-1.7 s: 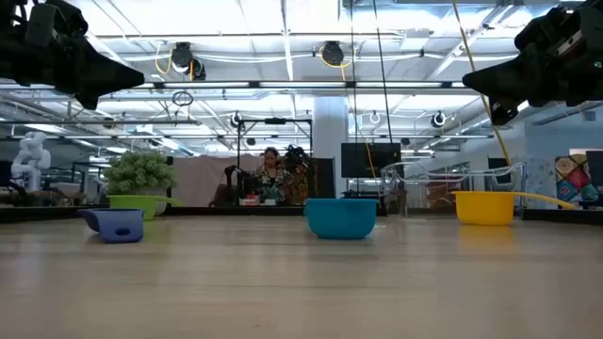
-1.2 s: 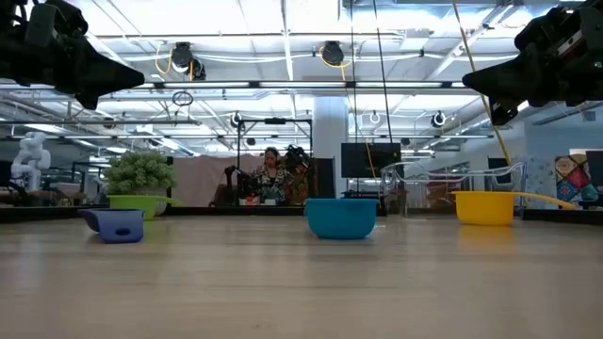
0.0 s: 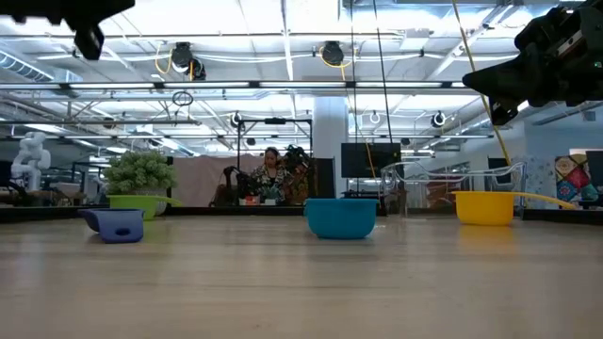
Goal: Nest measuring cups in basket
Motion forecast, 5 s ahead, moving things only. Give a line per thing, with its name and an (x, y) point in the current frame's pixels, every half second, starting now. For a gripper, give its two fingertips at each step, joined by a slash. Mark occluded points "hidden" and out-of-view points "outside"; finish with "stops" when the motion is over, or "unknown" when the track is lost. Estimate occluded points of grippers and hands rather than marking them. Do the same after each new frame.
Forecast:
robot's left gripper: (139, 2)/outside outside outside outside (208, 12)/(208, 8) (178, 46)/(169, 21) (152, 80)/(130, 54) outside outside outside outside
robot's right gripper: (466, 92)/(466, 92) (466, 92)/(466, 92) (465, 84)/(465, 84) outside outside (374, 56)/(374, 56) (396, 1)/(384, 25) outside outside/(426, 41) (445, 23)/(419, 58) (450, 19)/(423, 57)

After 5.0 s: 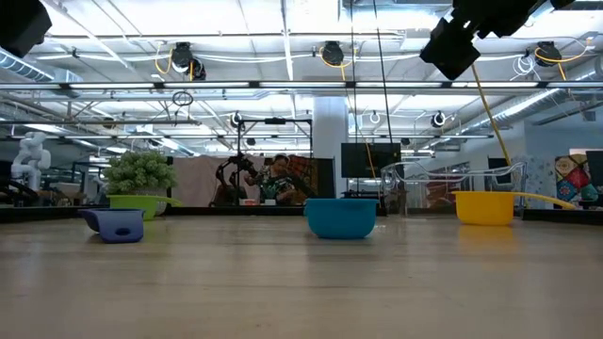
blue measuring cup: hidden hidden hidden hidden hidden (196, 57) (322, 44) (323, 59) (329, 62) (340, 57) (351, 52)
robot's left gripper: outside outside outside outside outside (250, 75)/(250, 74) (313, 76)/(314, 76) (307, 77)/(308, 77) (312, 62)/(313, 62) (316, 63)/(317, 63) (338, 47)/(339, 47)
robot's right gripper: (450, 19)/(423, 57) (461, 25)/(431, 63) (465, 32)/(435, 68) (464, 31)/(435, 68) (474, 37)/(445, 71) (494, 34)/(475, 62) outside/(423, 27) (364, 41)/(368, 62) (353, 18)/(361, 39) (343, 30)/(352, 47) (346, 37)/(356, 52)

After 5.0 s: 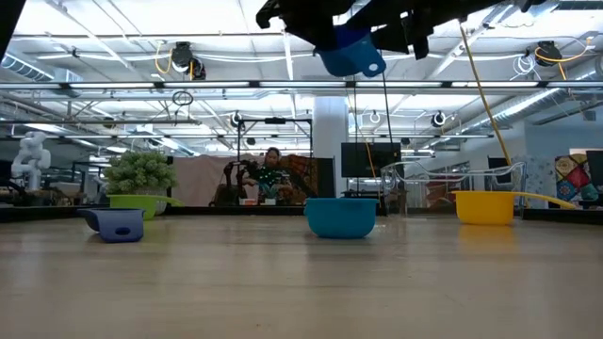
blue measuring cup: (351, 52) (348, 43) (355, 31) (364, 23) (370, 16) (377, 12) (444, 10) (527, 9) (594, 8) hidden hidden
robot's left gripper: (338, 47)/(339, 47) (337, 48)/(337, 48) (342, 32)/(343, 32) (350, 20)/(351, 19) (356, 18)/(359, 17) outside outside (298, 1)/(309, 1) outside outside outside
robot's right gripper: (346, 37)/(356, 52) (359, 10)/(365, 29) (389, 27)/(391, 49) (378, 27)/(381, 43) (382, 36)/(382, 36) (382, 26)/(382, 26) outside outside outside stops

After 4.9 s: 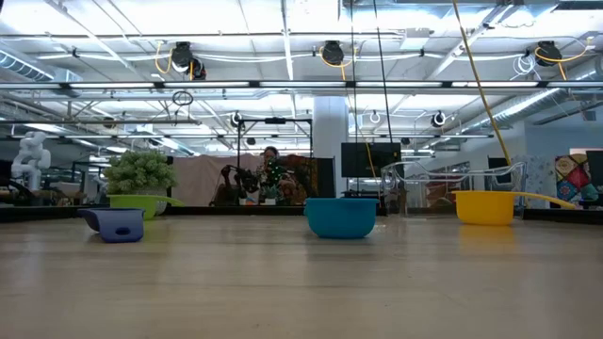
blue measuring cup: hidden hidden hidden hidden hidden hidden (541, 141) (540, 151) (550, 167) (560, 172) (563, 178)
red measuring cup: hidden hidden hidden hidden hidden hidden (542, 206) (542, 206) (546, 206) (558, 206) (560, 205)

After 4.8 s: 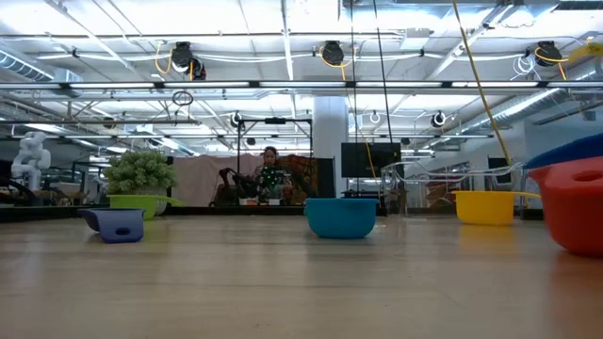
blue measuring cup: (575, 176) (545, 181) (516, 186) (486, 190) stops
red measuring cup: (573, 205) (541, 205) (510, 204) (479, 203) (472, 204) stops
robot's left gripper: outside outside outside outside outside outside (291, 64)/(295, 55) (305, 141)/(305, 141) (372, 90)/(376, 79) (351, 141)/(351, 141) (344, 161)/(345, 161)
robot's right gripper: outside outside outside (591, 127)/(559, 197) outside outside outside outside outside (601, 211)/(601, 211) (585, 198)/(585, 198)

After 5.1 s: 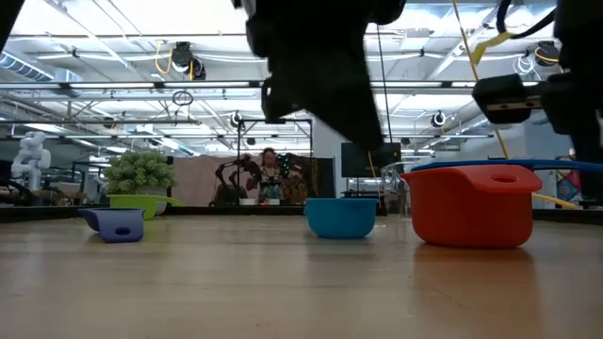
blue measuring cup: (483, 190) (483, 190) (485, 190) (472, 190) (447, 192) stops
red measuring cup: (472, 204) (472, 204) (478, 204) (471, 203) (446, 203) stops
yellow measuring cup: (492, 207) (492, 207) (492, 207) (492, 207) (492, 207) (492, 207) (492, 207) (491, 207) (489, 207) (487, 207) (463, 130)
robot's left gripper: (375, 142)/(375, 141) (381, 252)/(382, 252) (459, 193)/(459, 193) (479, 174)/(480, 174) (406, 145)/(406, 145) (380, 68)/(381, 68) (334, 4)/(334, 4) (293, 8)/(293, 8) (269, 16)/(273, 16) (264, 21)/(271, 21) (234, 30)/(241, 35)
robot's right gripper: (597, 195)/(597, 195) outside outside (542, 162)/(542, 162) (521, 122)/(521, 122) (501, 139)/(501, 139) (491, 167)/(491, 167) (501, 182)/(499, 181) (487, 189)/(477, 185) (487, 209)/(486, 209) (451, 84)/(451, 84)

